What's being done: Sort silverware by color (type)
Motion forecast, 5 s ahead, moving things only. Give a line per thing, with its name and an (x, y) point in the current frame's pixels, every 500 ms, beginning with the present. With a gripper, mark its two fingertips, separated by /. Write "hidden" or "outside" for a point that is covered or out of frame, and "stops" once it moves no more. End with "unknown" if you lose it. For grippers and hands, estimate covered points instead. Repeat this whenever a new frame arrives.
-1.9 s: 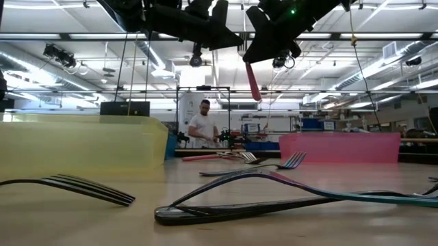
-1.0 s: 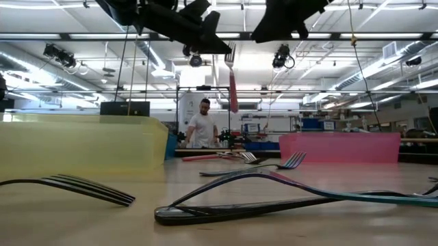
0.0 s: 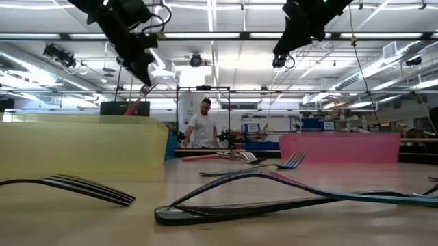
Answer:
robot's left gripper: (150, 86)/(150, 86) (138, 111)/(138, 111) (140, 120)/(140, 120) (139, 119)/(140, 121) (155, 102)/(156, 102) (163, 89)/(164, 88) (164, 86)/(164, 84) (164, 86)/(164, 84) (162, 87)/(161, 86) stops
robot's right gripper: (275, 55)/(279, 55) (280, 63)/(284, 63) (282, 66)/(286, 66) (283, 67)/(286, 66) (278, 64)/(281, 66) (266, 72)/(270, 75) (233, 112)/(238, 114) (226, 135)/(231, 136) (222, 141)/(229, 142) (228, 143)/(234, 144) (228, 151)/(234, 151)

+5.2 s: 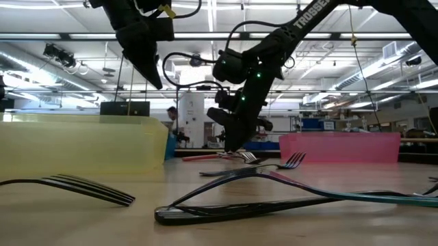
black fork: (243, 159) (242, 158) (241, 152) (231, 110) (208, 80) (175, 71) (141, 68) (119, 66) (116, 73) (113, 83) (99, 90)
robot's left gripper: (160, 88)/(160, 87) (161, 88)/(160, 87) (160, 88)/(160, 87) (165, 70)/(165, 69) (172, 48)/(173, 47) (176, 29)/(177, 27) stops
robot's right gripper: (227, 151)/(234, 152) (226, 161)/(232, 161) (228, 152)/(229, 152) (214, 107)/(216, 108) (175, 65)/(176, 66) (142, 38)/(143, 40) (123, 30)/(124, 32) (104, 43)/(105, 44) (105, 59)/(105, 61) (108, 70)/(109, 72) (108, 74)/(110, 76)

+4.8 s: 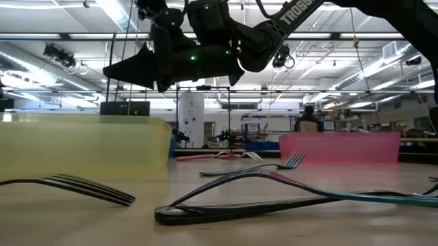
black fork: (108, 89) (89, 94) (105, 135) (105, 135) (106, 136) (106, 136) (106, 136) (106, 137) (107, 141) (116, 149) (126, 159)
robot's left gripper: (175, 28)/(176, 26) (175, 28)/(176, 26) (169, 33)/(170, 30) (152, 43)/(153, 41) (149, 47)/(149, 43) (108, 72)/(106, 68) (70, 78)/(62, 71) (92, 102)/(84, 96) (92, 129)/(85, 124) (119, 143)/(115, 140) (126, 147)/(123, 144)
robot's right gripper: (109, 72)/(110, 74) (107, 70)/(109, 73) (110, 76)/(112, 79) (128, 64)/(129, 69) (116, 64)/(116, 72) outside outside outside outside outside outside

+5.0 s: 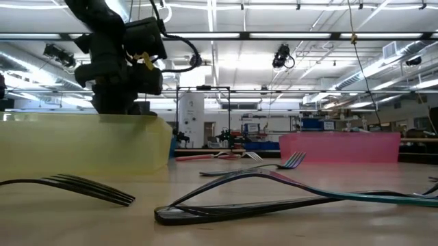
robot's left gripper: (126, 147)/(123, 144) (110, 152)/(107, 150) (141, 130)/(138, 128) (193, 67)/(191, 64) (170, 61)/(169, 59) (167, 77)/(168, 76) (175, 71)/(176, 70) (172, 74)/(172, 72) stops
robot's right gripper: outside outside outside outside/(273, 7) (247, 48)/(245, 51) (229, 58)/(229, 59) (218, 86)/(219, 84) (210, 117)/(209, 115) (222, 143)/(219, 142) (214, 140)/(210, 138) (213, 139)/(210, 138)

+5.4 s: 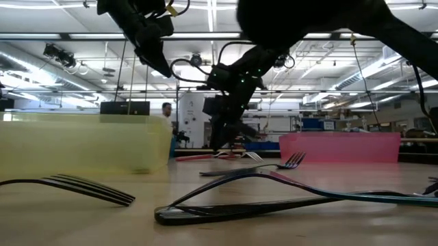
pink-handled fork: (206, 156) (206, 156) (206, 156) (206, 156) (211, 156) (211, 156) (212, 155) (218, 153) (215, 142) (218, 139) (220, 113)
robot's left gripper: (170, 76)/(171, 75) (171, 76)/(171, 75) (171, 76)/(171, 74) (171, 76)/(171, 74) (171, 76)/(171, 74) (171, 76)/(171, 74) (171, 76)/(171, 74) (171, 76)/(171, 74) (171, 83)/(172, 82) (164, 91)/(165, 90) (161, 99)/(163, 98)
robot's right gripper: (214, 150)/(211, 147) (216, 153)/(213, 151) (216, 153)/(213, 151) (217, 153)/(215, 151) (222, 155)/(220, 154) (222, 154)/(221, 154) (222, 153)/(222, 153) (228, 150)/(228, 150) (221, 134)/(221, 134) (226, 131)/(226, 131) (225, 108)/(225, 108)

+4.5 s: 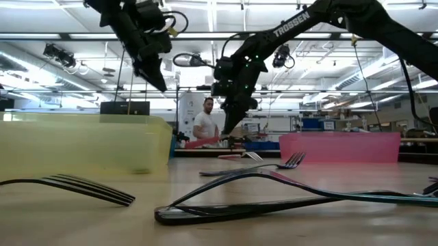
pink-handled fork: (218, 139) (220, 113) (219, 111) (211, 105) (209, 104) (206, 106) (188, 104) hidden hidden hidden hidden
robot's left gripper: (164, 91)/(165, 90) (161, 99)/(163, 98) (177, 100)/(177, 101) (187, 114)/(186, 115) (196, 113)/(196, 114) (191, 116)/(191, 117) (179, 113)/(178, 113) (126, 113)/(126, 113) (114, 122)/(114, 122) (120, 133)/(120, 133) (121, 133)/(123, 133)
robot's right gripper: (226, 131)/(226, 131) (225, 108)/(225, 108) (224, 107)/(224, 107) (218, 98)/(218, 98) (217, 96)/(217, 96) (220, 99)/(219, 99) (218, 98)/(217, 98) (230, 91)/(230, 91) (244, 95)/(244, 96) (249, 96)/(248, 97) (249, 96)/(249, 97)

